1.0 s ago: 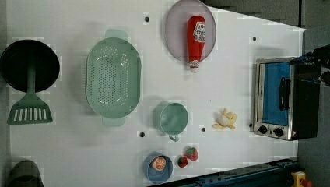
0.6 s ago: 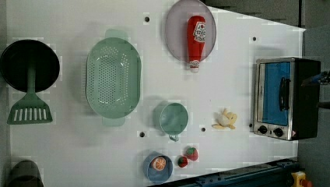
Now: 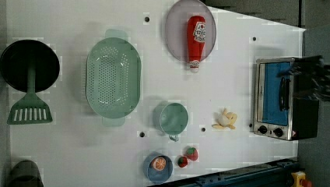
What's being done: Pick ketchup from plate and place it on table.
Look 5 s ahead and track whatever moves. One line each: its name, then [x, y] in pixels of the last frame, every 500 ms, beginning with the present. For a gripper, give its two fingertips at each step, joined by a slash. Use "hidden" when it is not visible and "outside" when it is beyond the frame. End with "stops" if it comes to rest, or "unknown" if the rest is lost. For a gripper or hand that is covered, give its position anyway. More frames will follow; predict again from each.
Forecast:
red ketchup bottle: [196, 42] [196, 42] [196, 42] [196, 42] [196, 40] [195, 38] [198, 36] [216, 39] [266, 39] [261, 74] [227, 104]
black robot gripper: [277, 75]/[293, 96] [233, 68]/[251, 80] [208, 59]/[225, 66] [193, 52]/[210, 56] [187, 46]/[203, 49] [185, 41]/[199, 42] [188, 40]/[202, 40] [206, 40]/[220, 41] [253, 39]/[269, 42] [250, 73]/[265, 75] [217, 104]/[231, 105]

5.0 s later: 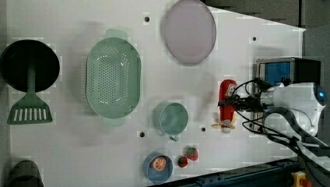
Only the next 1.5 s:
red ketchup bottle: [227, 104] [218, 104] [216, 105] [215, 106]
black robot gripper: [218, 104]/[232, 105] [210, 103]/[223, 105] [241, 83]/[255, 95] [268, 65]/[282, 86]

